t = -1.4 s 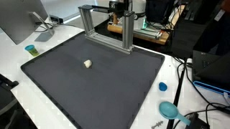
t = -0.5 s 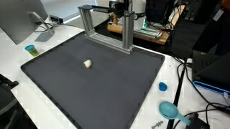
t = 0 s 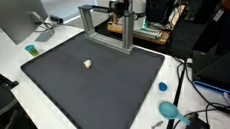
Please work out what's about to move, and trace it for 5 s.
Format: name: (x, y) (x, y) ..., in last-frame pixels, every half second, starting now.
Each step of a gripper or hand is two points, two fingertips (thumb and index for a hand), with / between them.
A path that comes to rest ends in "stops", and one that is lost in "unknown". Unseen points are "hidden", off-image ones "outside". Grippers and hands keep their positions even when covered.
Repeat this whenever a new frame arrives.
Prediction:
gripper: outside outside outside outside outside outside outside/(118, 2) (108, 0)/(120, 4) (109, 1)/(121, 4) (109, 2)/(121, 4) (110, 3)/(120, 5)

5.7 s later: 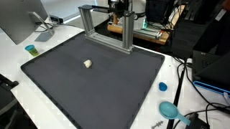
wooden roller with black grip block: (116, 19) (116, 18) (115, 18) (115, 18) (102, 17) (90, 16) (85, 21) (85, 30) (80, 42) (80, 47) (84, 51)
gripper: (109, 4)/(119, 6) (109, 4)/(119, 6) (111, 4)/(118, 5) (112, 4)/(118, 5) (107, 0)/(113, 1) outside outside/(86, 3) (82, 7)/(88, 10) (74, 29)/(79, 33) (74, 34)/(78, 38) (78, 40)/(83, 43)

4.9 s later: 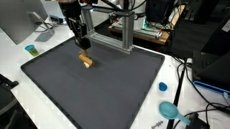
wooden roller with black grip block: (84, 51) (83, 53) (83, 52) (80, 50) (86, 48) (86, 50) (88, 49) (88, 50) (86, 51) (82, 53) (76, 55)
gripper: (78, 39)/(83, 42) (78, 41)/(82, 44) (78, 40)/(82, 43) (75, 38)/(79, 40) (81, 36)/(86, 38) (82, 37)/(86, 41) (84, 36)/(87, 40) (83, 38)/(86, 41) (81, 39)/(84, 43) (78, 41)/(80, 44) (72, 45)/(73, 49)

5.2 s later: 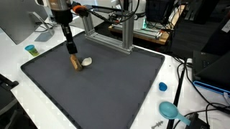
wooden roller with black grip block: (73, 56) (79, 51) (83, 52) (89, 50) (92, 46) (93, 41) (89, 40) (88, 41) (77, 34) (78, 38) (81, 44)
gripper: (69, 43)/(71, 47) (74, 37)/(77, 41) (79, 40)/(83, 44) (84, 39)/(87, 43) (85, 38)/(90, 41) (86, 28)/(93, 30) (81, 30)/(89, 31) (81, 32)/(89, 32) (69, 24)/(79, 24) (66, 26)/(75, 26) (74, 35)/(82, 33)

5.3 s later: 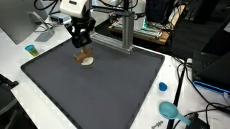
wooden roller with black grip block: (83, 47) (85, 50) (88, 53) (89, 55) (88, 54) (86, 53) (85, 52) (85, 46) (86, 31) (88, 17) (100, 11)
human hand: outside outside outside outside outside (226, 2)/(222, 6) (223, 3)/(219, 7) (221, 1)/(218, 5) outside outside outside
gripper: (78, 40)/(86, 38) (80, 43)/(87, 41) (85, 48)/(91, 45) (87, 49)/(93, 46) (84, 48)/(91, 45) (82, 47)/(89, 45) (81, 47)/(88, 45) (79, 46)/(87, 45) (77, 31)/(86, 31) outside/(91, 1) outside

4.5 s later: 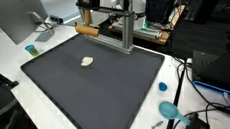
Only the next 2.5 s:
wooden roller with black grip block: (88, 16) (100, 12) (110, 21) (110, 19) (111, 19) (113, 16)
gripper: outside outside (106, 8)/(114, 10) (106, 4)/(112, 5) (106, 6)/(112, 7) (108, 1)/(114, 2)

